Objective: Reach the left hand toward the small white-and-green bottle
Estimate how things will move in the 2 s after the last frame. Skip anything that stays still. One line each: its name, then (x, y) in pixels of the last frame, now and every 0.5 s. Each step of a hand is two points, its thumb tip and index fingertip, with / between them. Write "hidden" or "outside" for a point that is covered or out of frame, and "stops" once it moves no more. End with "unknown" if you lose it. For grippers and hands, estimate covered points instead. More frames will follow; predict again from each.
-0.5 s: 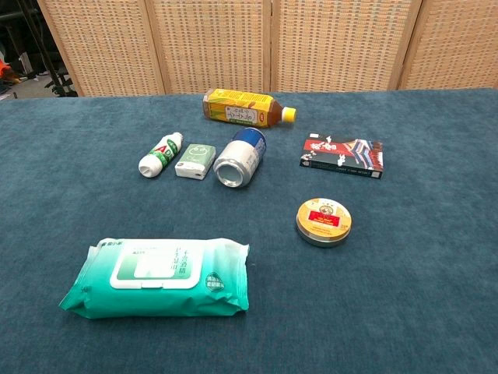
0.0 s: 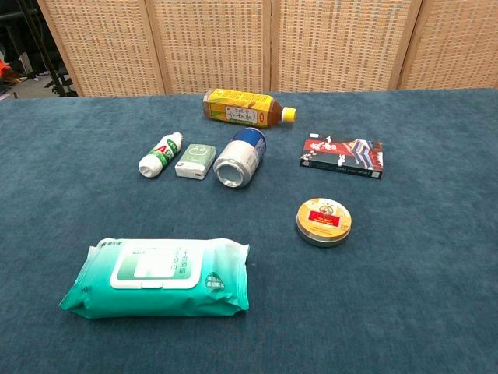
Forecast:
left robot hand: outside outside outside (95, 146)/(126, 127) (144, 156)/(168, 140)

